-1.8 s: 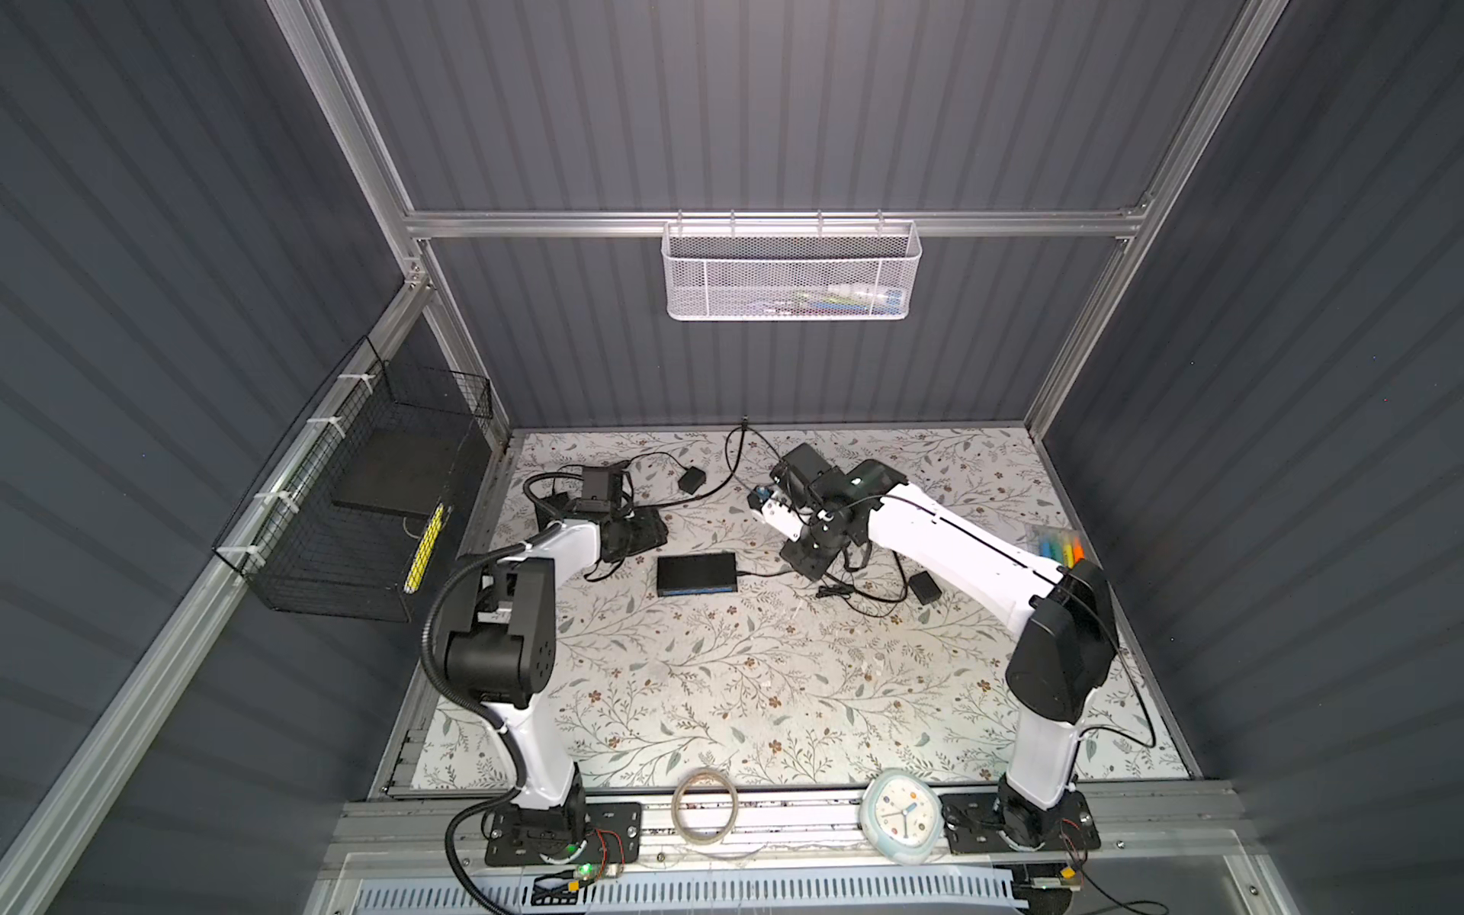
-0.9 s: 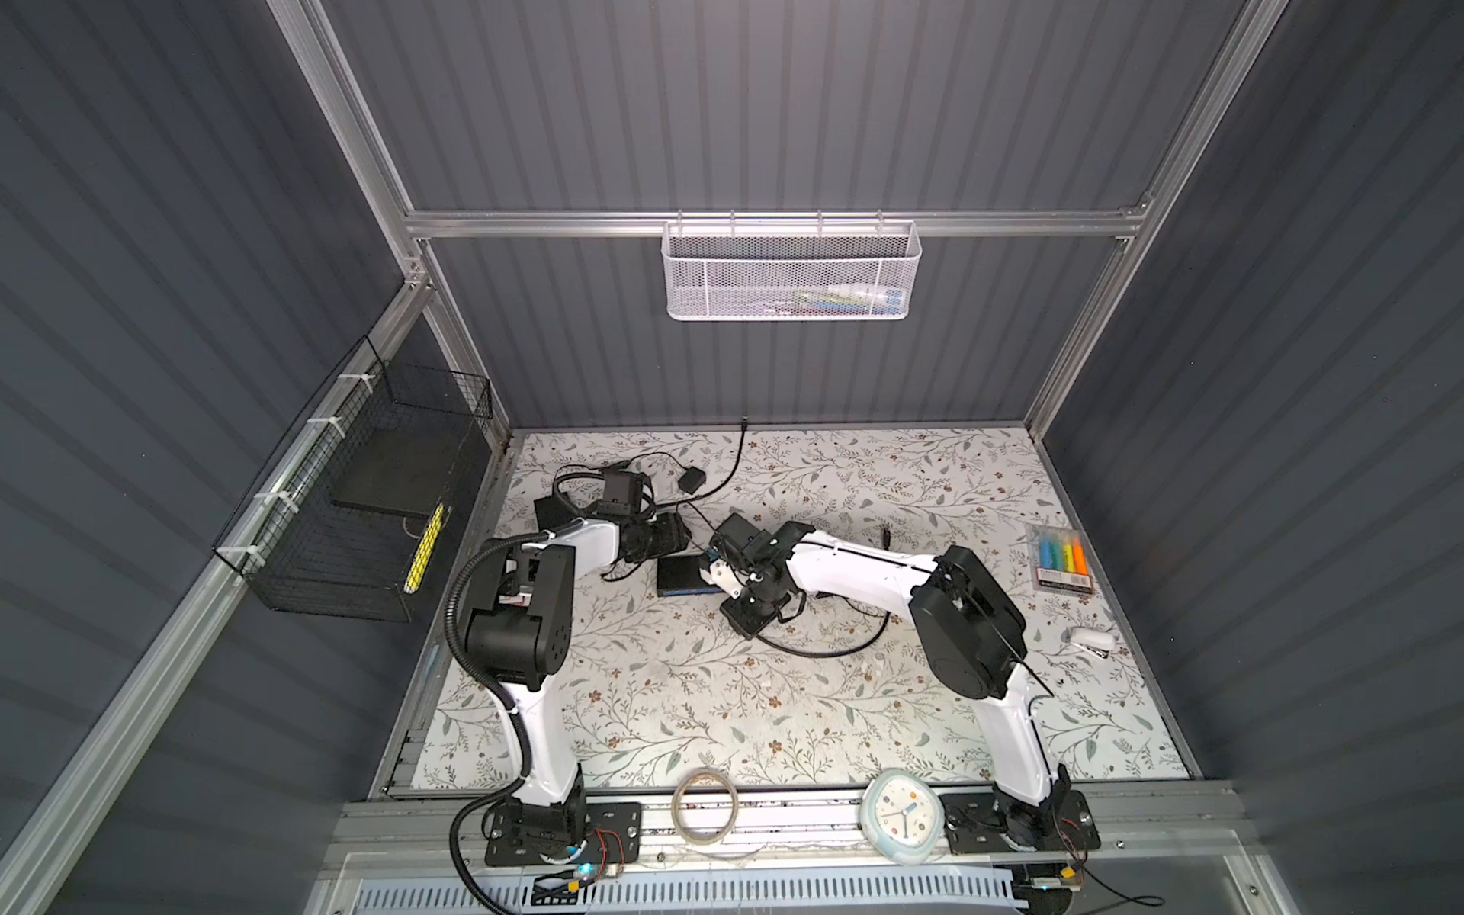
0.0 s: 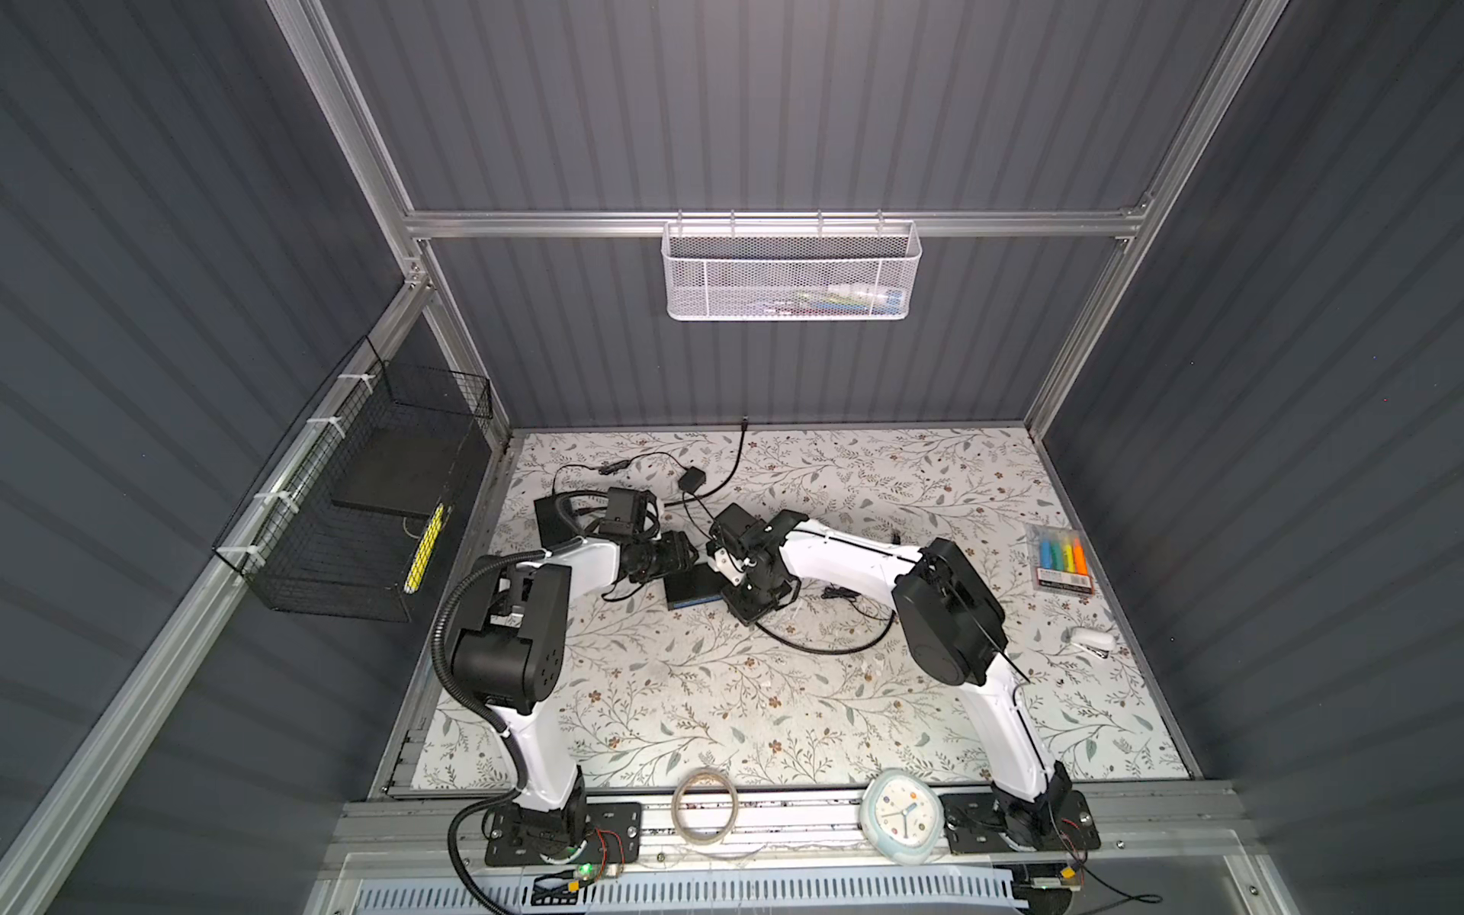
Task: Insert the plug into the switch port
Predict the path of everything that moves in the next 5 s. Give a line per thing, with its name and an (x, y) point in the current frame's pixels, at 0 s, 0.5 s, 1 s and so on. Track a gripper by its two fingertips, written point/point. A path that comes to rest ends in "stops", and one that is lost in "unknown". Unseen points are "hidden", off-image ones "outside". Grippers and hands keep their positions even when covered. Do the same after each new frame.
thick black cable with plug: (849, 636) (851, 636) (853, 631) (855, 625) (857, 618) (859, 612) stops
robot's left gripper: (670, 564)/(697, 555) (671, 566)/(698, 557) (691, 561)/(717, 553) (697, 563)/(722, 555) (706, 559)/(730, 551) (715, 551)/(738, 544) (719, 548)/(742, 542) stops
robot's right gripper: (743, 619)/(747, 616) (750, 618)/(755, 615) (755, 615)/(760, 613) (758, 605)/(763, 603) (756, 595)/(760, 593) (754, 593)/(758, 591) (756, 591)/(759, 589) (754, 590)/(758, 589) (754, 589)/(758, 588) stops

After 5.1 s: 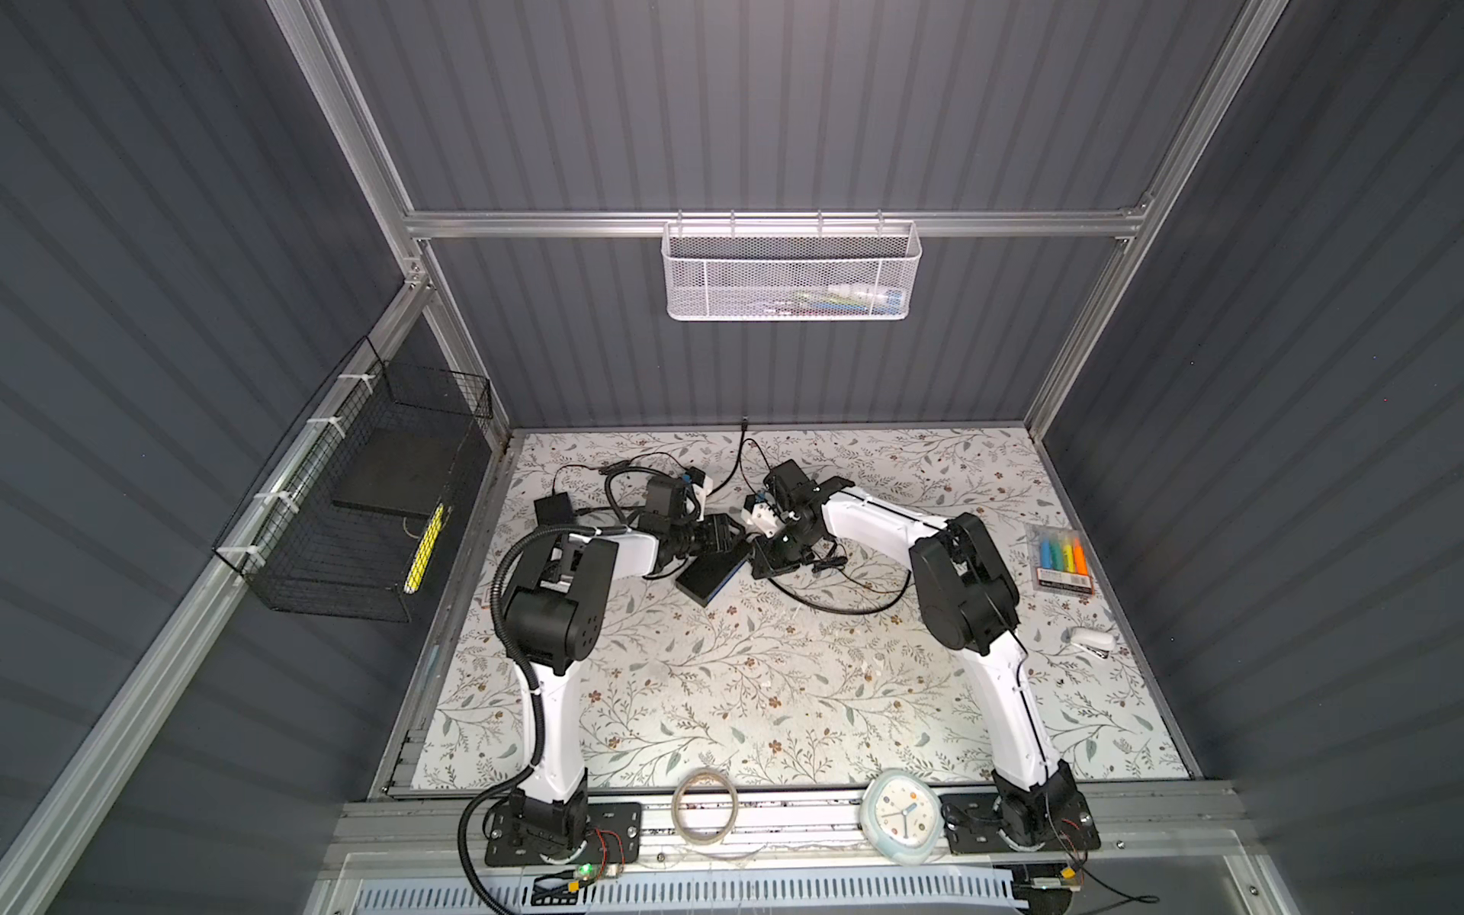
robot's left gripper: (724, 538)/(746, 534) (723, 535)/(745, 531) (728, 533)/(749, 531) (740, 540)/(760, 540) (749, 542)/(769, 543) (756, 543)/(775, 545) (758, 543)/(777, 545) (760, 543)/(780, 545) (756, 541)/(777, 542) (742, 540)/(772, 539) (683, 486)/(735, 489)
robot's right gripper: (753, 577)/(757, 576) (750, 573)/(754, 572) (755, 574)/(759, 572) (765, 579)/(769, 576) (775, 579)/(779, 577) (782, 580)/(786, 578) (784, 580)/(788, 578) (784, 579)/(789, 576) (784, 576)/(788, 574) (766, 565)/(785, 553) (801, 544)/(840, 522)

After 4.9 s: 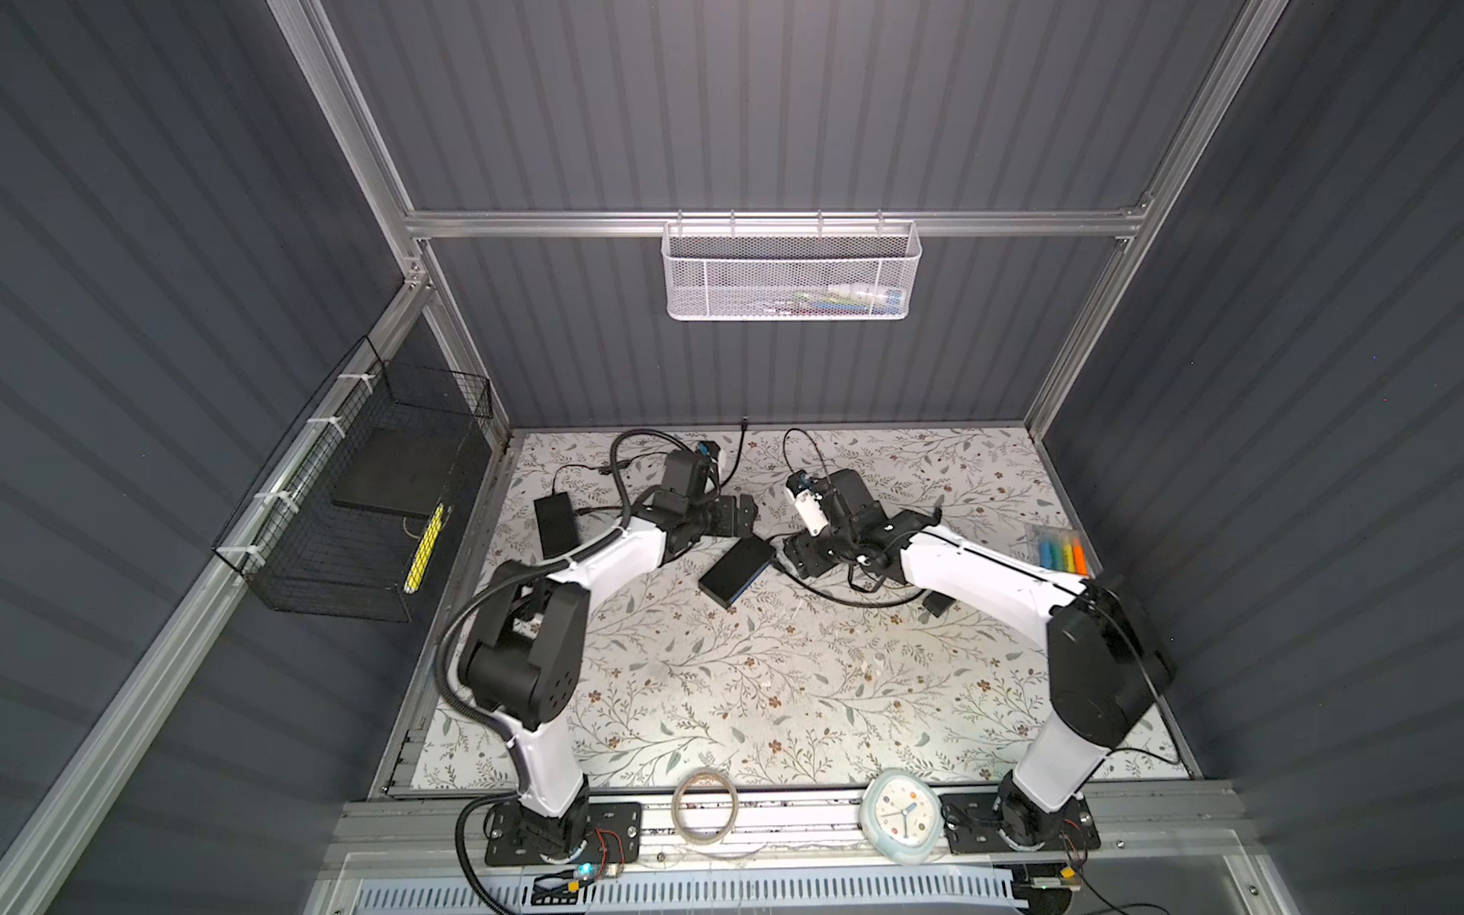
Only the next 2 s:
robot's left gripper: (707, 507)/(753, 509) (567, 553)/(625, 540) (565, 580)/(622, 571) (552, 566)/(608, 555) (567, 551)/(620, 546)
robot's right gripper: (788, 552)/(821, 532) (920, 528)/(981, 526) (971, 578)/(1034, 591) (961, 543)/(1020, 552) (955, 541)/(1010, 548)

